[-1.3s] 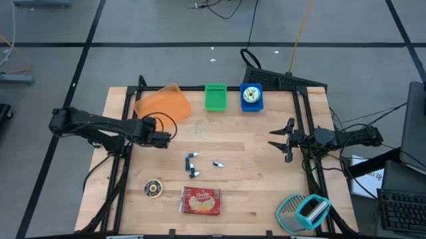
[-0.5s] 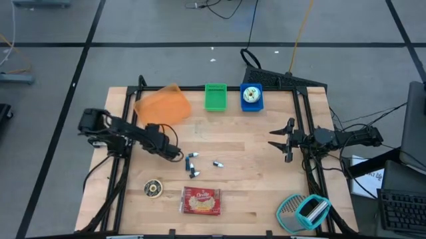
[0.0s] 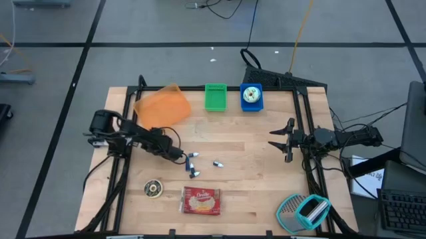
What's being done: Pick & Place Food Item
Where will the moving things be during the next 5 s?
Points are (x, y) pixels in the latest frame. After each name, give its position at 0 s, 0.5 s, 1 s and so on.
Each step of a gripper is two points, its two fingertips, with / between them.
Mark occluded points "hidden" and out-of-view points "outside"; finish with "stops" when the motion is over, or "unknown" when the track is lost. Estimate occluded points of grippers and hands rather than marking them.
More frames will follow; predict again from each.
orange silicone pouch: (163, 106) (163, 106) (164, 106) (164, 108) (166, 114) (169, 116) (168, 116) (168, 113) (169, 110) (169, 106) (165, 106)
robot's left gripper: (146, 143)/(146, 143) (138, 137)/(138, 137) (138, 136)/(138, 136) (137, 136)/(137, 136) (141, 137)/(141, 137) (148, 141)/(149, 141) (170, 147)/(170, 147) (180, 127)/(181, 128) (181, 113)/(181, 113) (172, 116)/(177, 123) (171, 118)/(174, 122)

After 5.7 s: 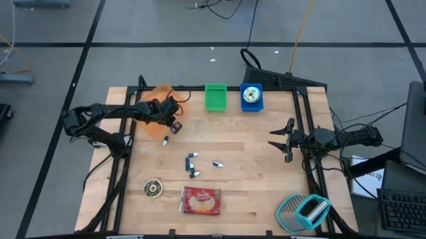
robot's left gripper: (174, 119)/(174, 120) (180, 117)/(180, 117) (176, 110)/(181, 115) (184, 111)/(190, 118) (170, 140)/(177, 142) (165, 141)/(170, 143) (164, 142)/(169, 143) (160, 138)/(165, 141) (161, 138)/(165, 141) (159, 142)/(159, 143) (154, 147)/(154, 147)

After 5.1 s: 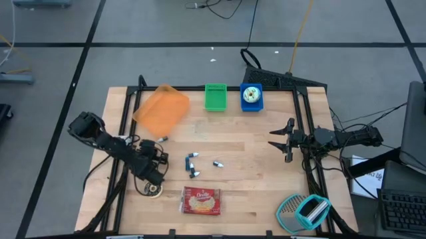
robot's left gripper: (153, 146)/(153, 146) (165, 145)/(165, 145) (164, 147)/(164, 147) (152, 143)/(153, 143) (171, 144)/(171, 144) (177, 140)/(178, 141) (172, 136)/(174, 145) (169, 139)/(170, 147) (174, 141)/(175, 145) (174, 141)/(176, 145) (175, 142)/(179, 146)

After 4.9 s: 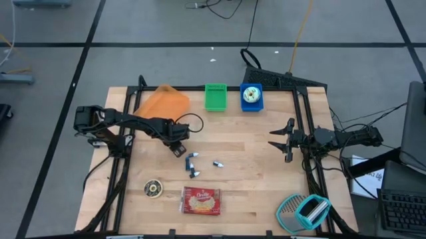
robot's left gripper: (175, 142)/(178, 146) (178, 141)/(182, 145) (182, 140)/(183, 142) (203, 111)/(205, 113) (216, 98)/(218, 99) (214, 94)/(218, 97) (212, 88)/(217, 92) (207, 122)/(209, 130) (199, 150)/(200, 158) (200, 146)/(202, 154) (215, 145)/(218, 155)

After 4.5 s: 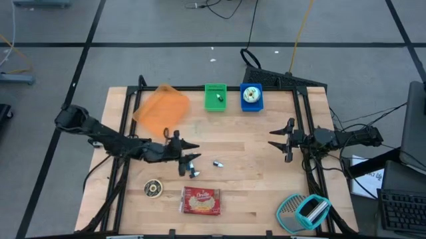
small dark bottle with white tip: (218, 164) (218, 164) (218, 164) (218, 164) (218, 164) (218, 164) hidden (225, 116) (223, 112) (219, 105) (215, 99)
robot's left gripper: (200, 146)/(202, 154) (215, 145)/(218, 155) (220, 155)/(219, 168) (218, 158)/(216, 171) (218, 162)/(217, 170) (221, 163)/(221, 167) (221, 151)/(222, 155) (228, 127)/(230, 130) (221, 104)/(224, 106) (212, 98)/(215, 99) (212, 99)/(215, 100)

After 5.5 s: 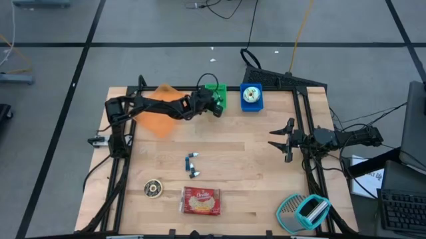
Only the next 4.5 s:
robot's left gripper: (216, 99)/(219, 101) (214, 128)/(217, 131) (185, 166)/(189, 168) (184, 166)/(188, 167) stops

